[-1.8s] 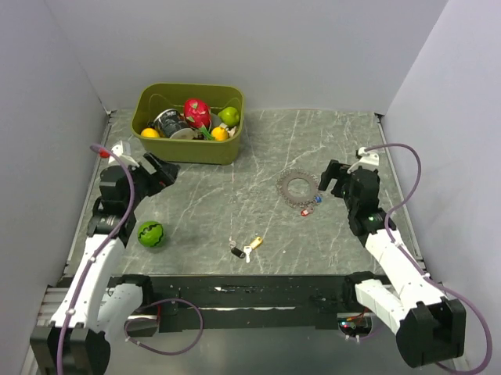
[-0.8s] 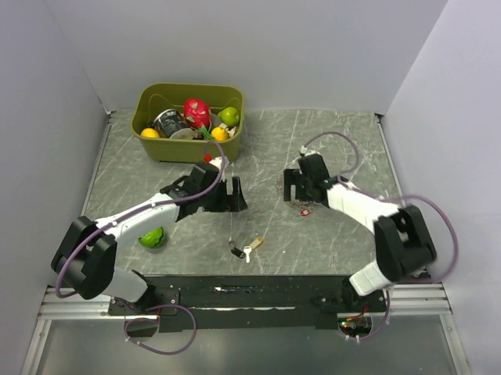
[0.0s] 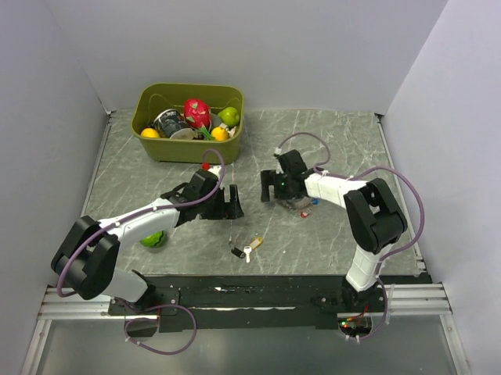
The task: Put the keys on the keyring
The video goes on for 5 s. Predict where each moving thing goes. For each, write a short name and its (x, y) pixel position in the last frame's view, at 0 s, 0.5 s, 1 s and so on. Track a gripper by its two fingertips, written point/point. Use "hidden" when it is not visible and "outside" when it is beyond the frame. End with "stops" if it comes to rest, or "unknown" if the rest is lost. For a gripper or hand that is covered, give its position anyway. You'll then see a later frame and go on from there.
large metal keyring with red and blue tags: (294, 193) (265, 216) (265, 216) (275, 211) (276, 210) (276, 210) (277, 209) (278, 209) (279, 209) (280, 207) (282, 205)
robot's left gripper: (220, 215)/(242, 215) (218, 215)/(241, 215) (235, 220)/(250, 219) (257, 210)/(264, 210) (248, 202)/(266, 205) (240, 214)/(253, 217) (254, 215)/(263, 217) (261, 215)/(265, 216) (260, 216)/(264, 217) (261, 220)/(261, 220) (263, 214)/(263, 214)
robot's right gripper: (261, 201)/(283, 199) (249, 198)/(272, 196) (273, 205)/(295, 205) (275, 214)/(294, 215) (277, 213)/(298, 214) (278, 210)/(298, 211) (278, 211)/(298, 211) (279, 212)/(299, 212) (279, 213)/(299, 213) (279, 213)/(299, 213) (280, 207)/(301, 206)

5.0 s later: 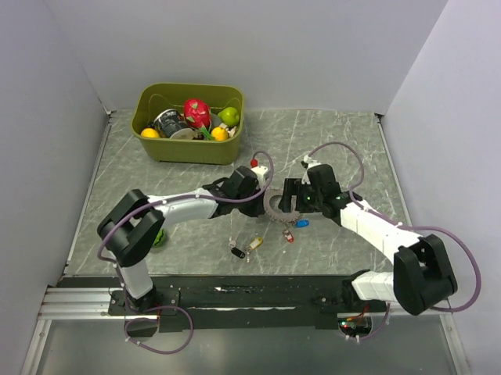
large metal keyring with red and blue tags: (282, 205) (276, 205) (283, 192) (282, 202) (273, 216) (273, 215) (278, 211) (272, 215) (275, 210) (278, 214) (279, 217)
robot's left gripper: (263, 213)/(263, 213) (270, 196)/(270, 196) (277, 186)/(277, 186) (279, 193)/(279, 193) (278, 203)/(278, 203) stops
robot's right gripper: (280, 206)/(301, 205) (283, 190)/(305, 185) (282, 194)/(296, 174) (282, 197)/(289, 181) (284, 201)/(287, 188) (283, 201)/(283, 195) (281, 199)/(281, 197) (280, 203)/(281, 195) (279, 203)/(281, 191) (279, 201)/(280, 198) (278, 202)/(279, 197)

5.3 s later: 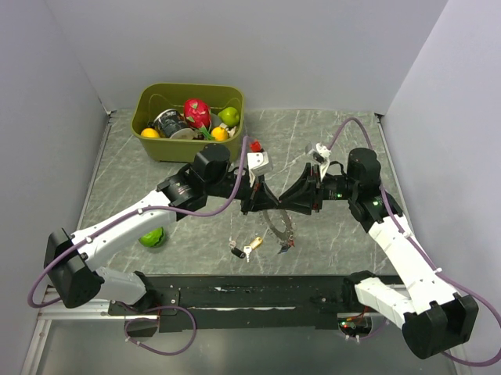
robot's left gripper: (280, 206)/(280, 206) (280, 207)/(280, 207) (280, 207)/(280, 207) (280, 207)/(280, 207) (280, 204)/(280, 204) (277, 190)/(280, 201) (271, 186)/(271, 201) (280, 190)/(279, 196) (283, 191)/(282, 198) stops
robot's right gripper: (278, 205)/(278, 198) (280, 205)/(280, 199) (280, 203)/(281, 200) (280, 202)/(280, 202) (280, 200)/(280, 200) (284, 196)/(284, 196) (286, 194)/(286, 194) stops

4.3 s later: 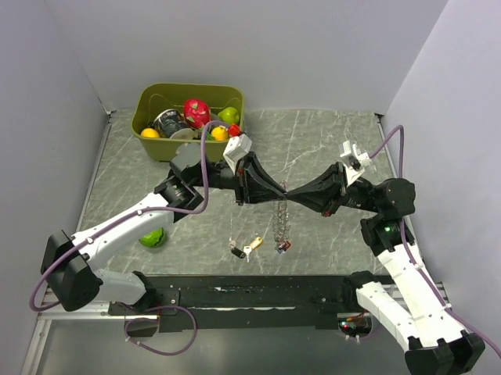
large metal keyring with red and blue tags: (281, 215) (281, 214) (280, 212) (279, 212) (274, 211) (245, 200) (225, 208) (221, 213) (213, 204) (188, 188) (172, 175)
robot's left gripper: (286, 193)/(285, 197) (286, 193)/(286, 197) (285, 195)/(285, 195) (281, 195)/(281, 195) (275, 192)/(275, 192) (244, 182)/(244, 182) (222, 196)/(222, 196) (215, 198)/(215, 198) (210, 192)/(210, 192) (186, 170)/(186, 170) (161, 154)/(161, 154)
robot's right gripper: (287, 193)/(287, 193) (287, 194)/(287, 194) (288, 192)/(288, 192) (291, 202)/(298, 173) (290, 197)/(301, 174) (288, 200)/(301, 182) (273, 218)/(286, 202) (251, 239)/(262, 225) (238, 242)/(247, 230) (225, 250)/(234, 240) (230, 251)/(238, 243)

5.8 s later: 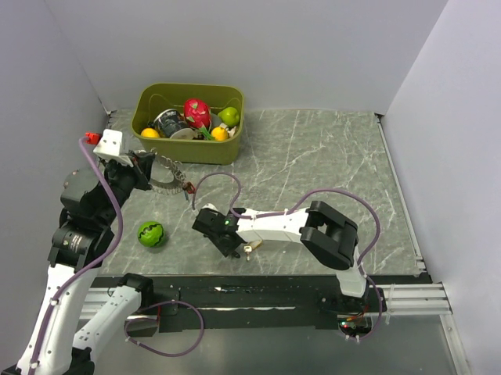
large metal keyring with red and blue tags: (164, 173) (164, 172) (166, 174) (174, 176) stops
key with black tag: (234, 252) (240, 252) (247, 252) stops
robot's left gripper: (153, 153)/(153, 153) (155, 154)/(155, 154) (158, 156)/(158, 156) (161, 159)/(161, 159) (164, 160)/(164, 160) stops
robot's right gripper: (228, 251)/(232, 247) (234, 246)/(234, 246) (241, 249)/(244, 246) (231, 246)/(241, 238) (240, 249)/(249, 244) (238, 250)/(245, 247) (239, 251)/(244, 249) (235, 250)/(242, 246) (234, 255)/(241, 249) (237, 253)/(240, 250) (241, 251)/(241, 251)

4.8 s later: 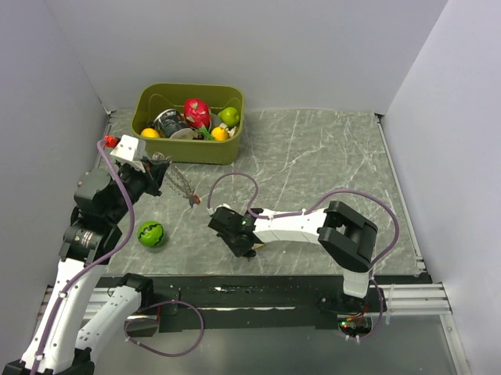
large metal keyring with red and blue tags: (175, 177) (180, 181) (188, 185) (194, 188) (193, 189) (193, 190) (195, 191) (195, 191) (195, 191) (203, 197) (214, 203)
key with black tag: (248, 252) (252, 246) (257, 236) (265, 232) (271, 239) (270, 241) (271, 242) (274, 240) (275, 238) hidden (268, 232)
robot's left gripper: (168, 162)/(168, 162) (168, 162)/(168, 162) (176, 166)/(176, 166) (186, 172)/(186, 172) (186, 173)/(186, 173) (186, 173)/(186, 173) (188, 175)/(188, 175) (188, 175)/(188, 175) (188, 175)/(188, 175) (194, 180)/(194, 180) (222, 193)/(222, 193)
robot's right gripper: (239, 252)/(241, 250) (244, 247)/(244, 247) (258, 225)/(258, 225) (265, 226)/(265, 226) (269, 229)/(270, 229) (265, 229)/(273, 226) (266, 235)/(272, 232) (268, 237)/(270, 236) (270, 234)/(270, 234) (268, 227)/(268, 227) (268, 227)/(268, 227)

